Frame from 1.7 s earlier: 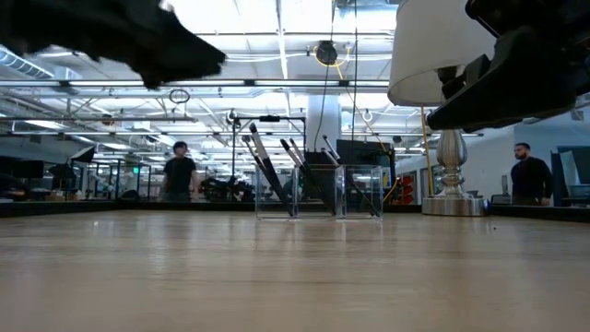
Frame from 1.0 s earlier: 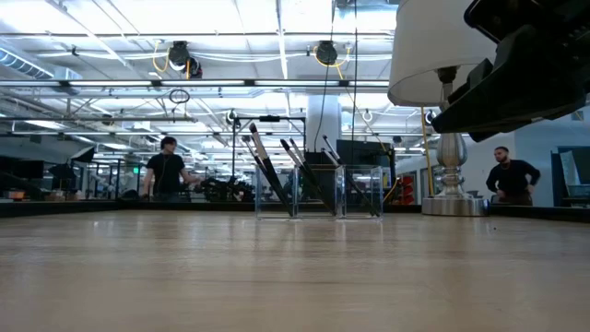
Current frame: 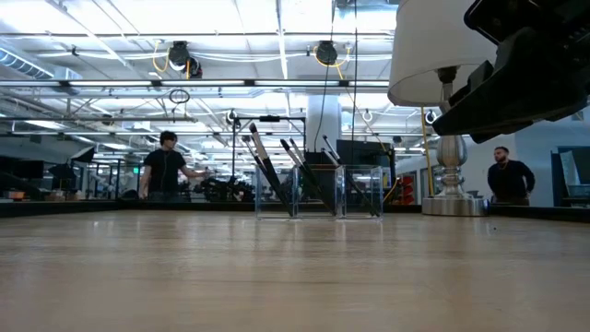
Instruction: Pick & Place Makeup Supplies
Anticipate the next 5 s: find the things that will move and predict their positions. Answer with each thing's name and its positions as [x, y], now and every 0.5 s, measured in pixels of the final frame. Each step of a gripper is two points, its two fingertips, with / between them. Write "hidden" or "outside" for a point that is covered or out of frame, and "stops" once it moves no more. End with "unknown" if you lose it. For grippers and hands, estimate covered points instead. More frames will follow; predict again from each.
black makeup brush with silver ferrule: hidden hidden hidden [287, 259] [379, 253] [493, 246] [520, 248] [493, 257] [476, 264] [469, 259] [463, 257]
robot's left gripper: outside outside [68, 237]/[16, 257] [186, 213]/[152, 227] [269, 156]/[249, 156] [282, 154]/[274, 146] [278, 161]/[280, 148] [277, 161]/[277, 150] [260, 229]/[247, 236] [251, 235]/[237, 244] [250, 236]/[237, 246]
robot's right gripper: [439, 114]/[439, 114] [439, 113]/[439, 113] [442, 120]/[441, 120] [442, 121]/[442, 121] [444, 125]/[444, 125] [516, 228]/[516, 228] [508, 256]/[508, 256] [444, 145]/[444, 145] [465, 111]/[438, 140] [459, 278]/[437, 264] [497, 324]/[476, 309]

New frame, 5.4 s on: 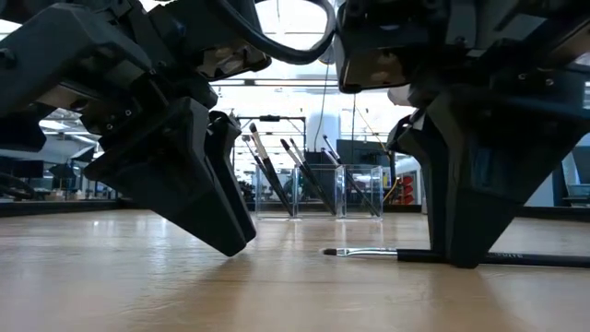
black makeup brush with silver ferrule: [463, 257] [459, 257] [428, 243] [428, 243] [428, 243] [429, 243] [434, 243] [437, 243] [466, 243] [360, 200] [268, 113]
robot's left gripper: [249, 236]/[238, 246] [249, 236]/[238, 246] [250, 236]/[238, 246] [301, 191]/[296, 192] [308, 216]/[305, 219] [331, 251]/[333, 255] [334, 245]/[336, 252] [325, 251]/[326, 259] [331, 295]/[331, 295] [276, 167]/[276, 167] [219, 85]/[219, 85]
robot's right gripper: outside outside [425, 225]/[424, 225] [415, 223]/[415, 223] [425, 249]/[425, 249] [424, 251]/[424, 251] [427, 260]/[427, 260] [439, 283]/[439, 283] [440, 284]/[440, 284] [423, 242]/[423, 242] [412, 230]/[412, 230]

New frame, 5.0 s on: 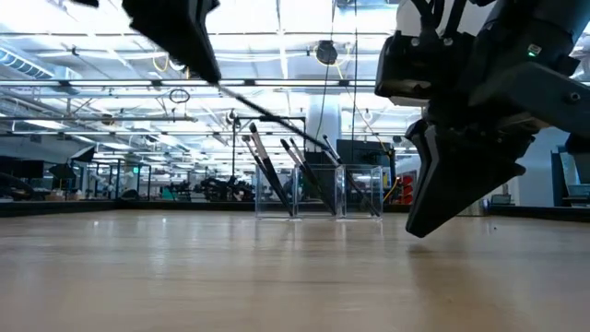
black makeup brush with silver ferrule: [268, 113] [261, 69] [289, 115] [310, 160] [316, 177] stops
robot's left gripper: [219, 85]/[219, 85] [228, 34]/[228, 34] [265, 97]/[265, 97] [301, 127]/[301, 127] [299, 139]/[299, 139] [297, 95]/[287, 104] outside [190, 7]/[190, 7] [152, 13]/[151, 13] [139, 46]/[139, 46] [127, 93]/[127, 93]
robot's right gripper: [412, 230]/[412, 230] [395, 236]/[395, 236] [392, 238]/[392, 238] [393, 237]/[393, 237] [391, 235]/[391, 235] [390, 233]/[390, 233] [392, 218]/[392, 218] outside outside [500, 7]/[500, 7] [489, 28]/[489, 28]

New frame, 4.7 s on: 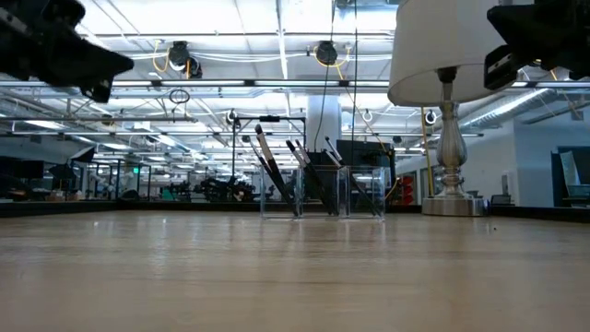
robot's left gripper: [134, 66]/[134, 66] [124, 78]/[124, 77] stops
robot's right gripper: [501, 9]/[501, 9] [486, 34]/[486, 34] stops

